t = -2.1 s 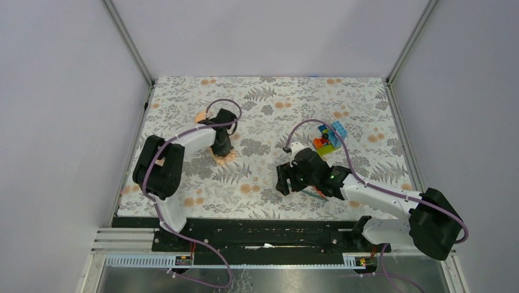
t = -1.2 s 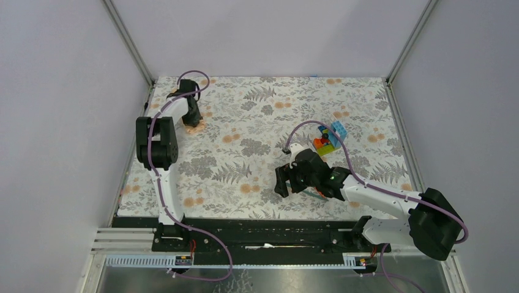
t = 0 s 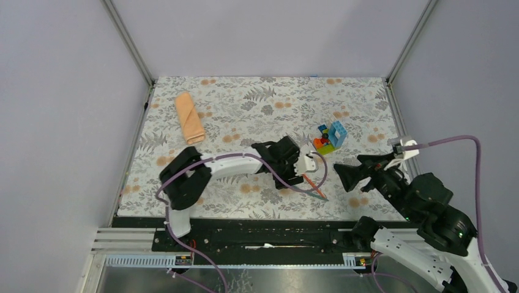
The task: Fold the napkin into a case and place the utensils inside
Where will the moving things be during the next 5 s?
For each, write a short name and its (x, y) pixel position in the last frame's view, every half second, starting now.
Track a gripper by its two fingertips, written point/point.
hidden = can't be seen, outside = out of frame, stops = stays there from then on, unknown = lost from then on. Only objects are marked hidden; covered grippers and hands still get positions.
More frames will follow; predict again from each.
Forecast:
orange plastic fork: (310, 182) (310, 182) (310, 182) (310, 182) (301, 176) (261, 157) (205, 138) (183, 133) (182, 127) (183, 123) (185, 120)
robot's left gripper: (286, 173)/(288, 186) (295, 151)/(295, 165) (306, 162)/(303, 175) (307, 174)/(304, 183) (301, 177)/(301, 177) (268, 163)/(268, 163) (204, 151)/(205, 151) (185, 147)/(186, 147) (189, 140)/(190, 140) (192, 137)/(192, 137) (191, 133)/(192, 133)
robot's right gripper: (334, 163)/(356, 154) (344, 167)/(366, 158) (347, 166)/(369, 157) (347, 166)/(369, 157) (347, 165)/(369, 157) (344, 166)/(366, 157) (325, 170)/(345, 160) stops

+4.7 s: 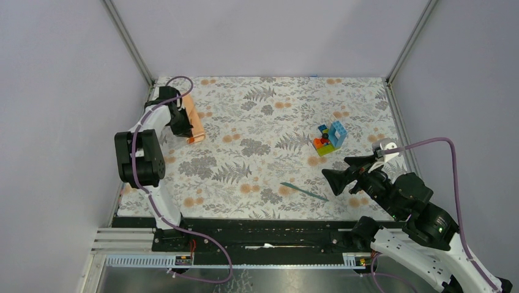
orange plastic fork: (184, 121) (186, 118) (187, 115) (190, 112) (191, 112) (191, 112) hidden (192, 113) stops
robot's left gripper: (191, 136)/(192, 136) (191, 132)/(192, 131) (192, 128)/(192, 128) (194, 123)/(194, 123) (195, 123)/(196, 123) (192, 126)/(198, 123) (252, 141)/(259, 155) (298, 172)/(296, 184) (304, 187)/(301, 196) (305, 189)/(304, 193) (304, 190)/(304, 190)
robot's right gripper: (322, 168)/(343, 157) (323, 168)/(344, 157) (323, 168)/(344, 157) (323, 168)/(344, 157) (323, 168)/(344, 157) (323, 168)/(344, 157) (327, 168)/(348, 157) (336, 168)/(357, 157) stops

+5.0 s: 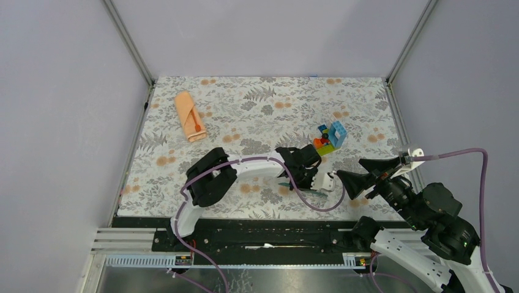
teal plastic knife: (303, 189) (290, 185) (268, 159) (215, 141) (187, 141) (190, 136) (189, 130) (188, 126) (187, 122) (188, 120) (189, 118)
robot's left gripper: (303, 190)/(303, 190) (291, 184)/(291, 184) (269, 158)/(269, 158) (206, 140)/(206, 140) (188, 143)/(188, 143) (189, 137)/(189, 137) (189, 133)/(189, 133) (188, 130)/(188, 130) (187, 124)/(187, 124) stops

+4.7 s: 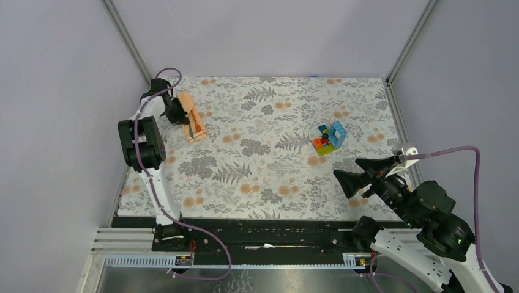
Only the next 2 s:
robot's left gripper: (189, 122)/(189, 122) (187, 118)/(187, 118) (187, 116)/(187, 116) (190, 122)/(190, 122) (185, 109)/(188, 108)

